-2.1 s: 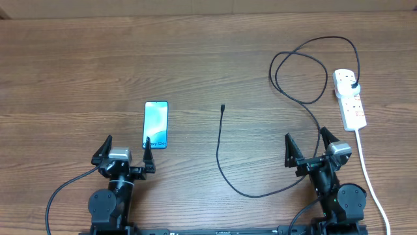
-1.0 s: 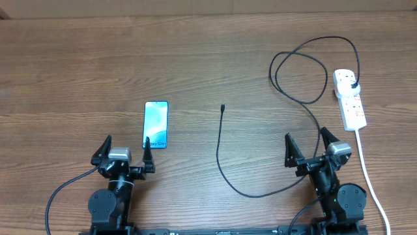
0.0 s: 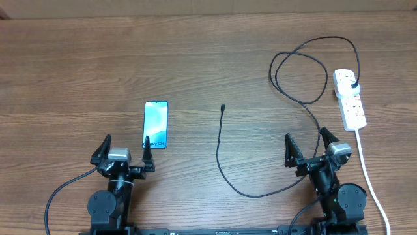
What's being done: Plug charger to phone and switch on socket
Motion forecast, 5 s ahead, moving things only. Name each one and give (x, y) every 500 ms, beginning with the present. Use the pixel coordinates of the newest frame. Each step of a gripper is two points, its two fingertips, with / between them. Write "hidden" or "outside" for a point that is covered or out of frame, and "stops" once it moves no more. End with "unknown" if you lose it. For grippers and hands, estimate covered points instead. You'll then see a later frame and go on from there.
robot's left gripper: (111, 136)/(146, 137) (111, 136)/(146, 137) (109, 134)/(145, 135) (109, 134)/(145, 135) (105, 130)/(143, 131) (109, 93)/(147, 97) (121, 79)/(155, 83) (133, 95)/(163, 94) (141, 112)/(170, 113) (142, 119)/(171, 120) (142, 121)/(170, 122)

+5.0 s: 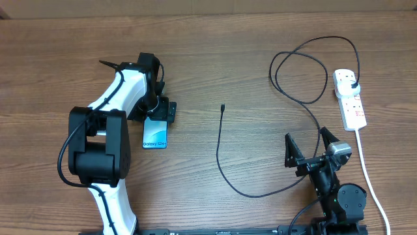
blue-screen smartphone: (156, 125) (157, 125) (160, 127) (160, 128) (159, 128) (158, 128) (158, 126) (159, 118) (178, 104) (187, 102) (195, 99)
robot's left gripper: (142, 121)/(170, 122) (142, 125)/(169, 126) (149, 124)/(172, 126) (149, 125)/(171, 127) (147, 130)/(168, 125) (146, 129)/(169, 126) (148, 127)/(168, 126) (149, 115)/(169, 112) (170, 103)/(188, 93) (184, 105)/(198, 89) (189, 104)/(202, 87)

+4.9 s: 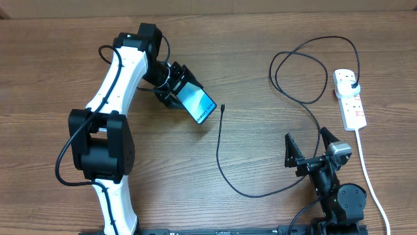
blue-screen smartphone: (194, 100) (202, 98) (207, 98) (209, 96) (213, 93) (214, 91) (213, 92) (207, 97) (195, 103) (184, 109) (182, 113)
robot's left gripper: (187, 105)/(200, 88) (197, 106)/(207, 86) (202, 106)/(210, 85) (204, 105)/(211, 83) (208, 102)/(214, 79) (208, 102)/(214, 79) (208, 102)/(214, 80) (203, 106)/(210, 84) (188, 112)/(197, 93) (174, 115)/(185, 97) (171, 119)/(184, 102)
robot's right gripper: (289, 135)/(322, 128) (289, 135)/(322, 128) (289, 135)/(322, 128) (289, 135)/(322, 128) (289, 135)/(322, 128) (289, 135)/(322, 128) (289, 135)/(322, 128) (289, 135)/(322, 128) (289, 135)/(322, 128) (287, 135)/(315, 130) (276, 140)/(298, 137)

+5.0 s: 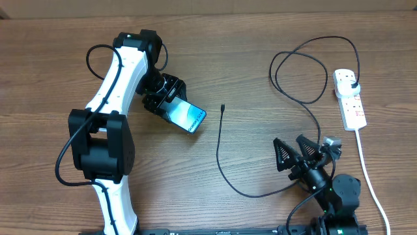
blue-screen smartphone: (182, 113) (183, 110) (186, 108) (192, 109) (198, 111) (199, 112) (199, 113) (200, 113) (202, 113) (216, 106) (234, 97)
robot's left gripper: (171, 119)/(184, 102) (173, 117)/(186, 100) (177, 116)/(188, 98) (181, 116)/(190, 98) (192, 120)/(201, 102) (193, 121)/(202, 102) (194, 122)/(203, 103) (194, 122)/(203, 103) (194, 122)/(203, 102) (195, 116)/(207, 98) (213, 86)/(226, 73)
robot's right gripper: (276, 140)/(298, 137) (267, 124)/(286, 123) (256, 102)/(269, 108) (224, 104)/(236, 112) (215, 107)/(224, 114) (208, 111)/(215, 117) (210, 112)/(214, 115) (211, 113)/(213, 114) (211, 112)/(212, 113) (222, 107)/(222, 107) (255, 94)/(255, 94)

